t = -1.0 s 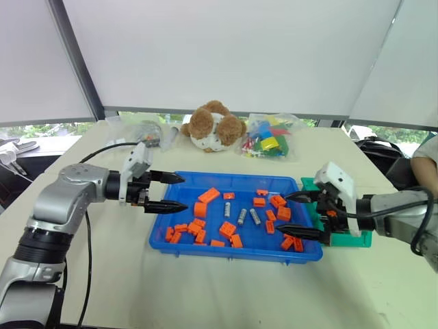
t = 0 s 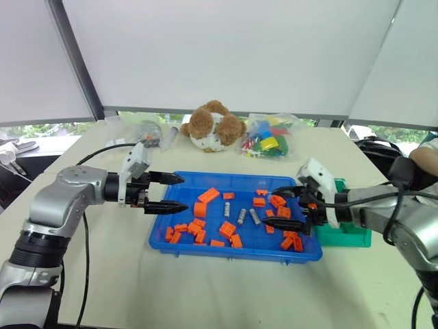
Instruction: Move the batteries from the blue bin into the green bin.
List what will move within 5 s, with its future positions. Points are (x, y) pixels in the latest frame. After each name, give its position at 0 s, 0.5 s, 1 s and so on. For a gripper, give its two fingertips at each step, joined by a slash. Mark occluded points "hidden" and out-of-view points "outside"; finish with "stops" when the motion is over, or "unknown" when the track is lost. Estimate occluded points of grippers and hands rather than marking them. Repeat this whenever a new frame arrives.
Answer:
silver battery: (242, 217) (241, 217) (240, 217) (240, 225) (240, 225) (240, 225) (240, 223) (279, 173) (340, 208) (337, 219) (337, 219)
silver battery: (255, 217) (254, 217) (253, 217) (255, 225) (257, 228) hidden hidden (259, 228) stops
silver battery: (227, 210) (226, 210) (225, 210) (231, 216) (255, 213) hidden hidden (263, 214) stops
orange toy brick: (236, 241) (237, 241) (239, 242) (239, 242) (239, 242) (239, 242) (249, 243) stops
left gripper: (185, 180)/(188, 207) (183, 183)/(187, 211) (181, 187)/(185, 215) (180, 187)/(185, 215) (180, 187)/(185, 215) (182, 188)/(186, 217) (181, 187)/(185, 216) (181, 188)/(186, 216) (185, 190)/(190, 219) (186, 190)/(190, 218) (188, 187)/(192, 216)
right gripper: (271, 192)/(261, 220) (246, 192)/(237, 217) (222, 195)/(217, 217) (224, 209)/(222, 213) (240, 195)/(232, 203) (244, 202)/(233, 228) (237, 223)/(234, 229) (276, 173)/(279, 180) (337, 206)/(338, 210) (322, 186)/(310, 212) (263, 202)/(274, 233)

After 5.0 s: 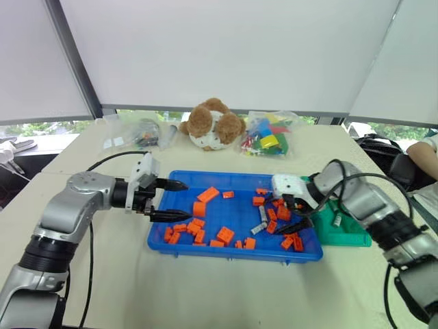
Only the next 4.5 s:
silver battery: (259, 228) (259, 228) (254, 223) (314, 180) (328, 211) hidden hidden hidden hidden (326, 210)
silver battery: (263, 214) (263, 214) (261, 214) (261, 214) (261, 214) (261, 214) (261, 214) (262, 215) (275, 212) (328, 178)
right gripper: (263, 202)/(274, 233) (248, 218)/(262, 245) (251, 220)/(254, 227) (313, 180)/(311, 184) (341, 176)/(321, 203) (277, 194)/(260, 214) (265, 195)/(251, 221) (259, 200)/(248, 221) (267, 207)/(264, 212) (315, 171)/(319, 176)

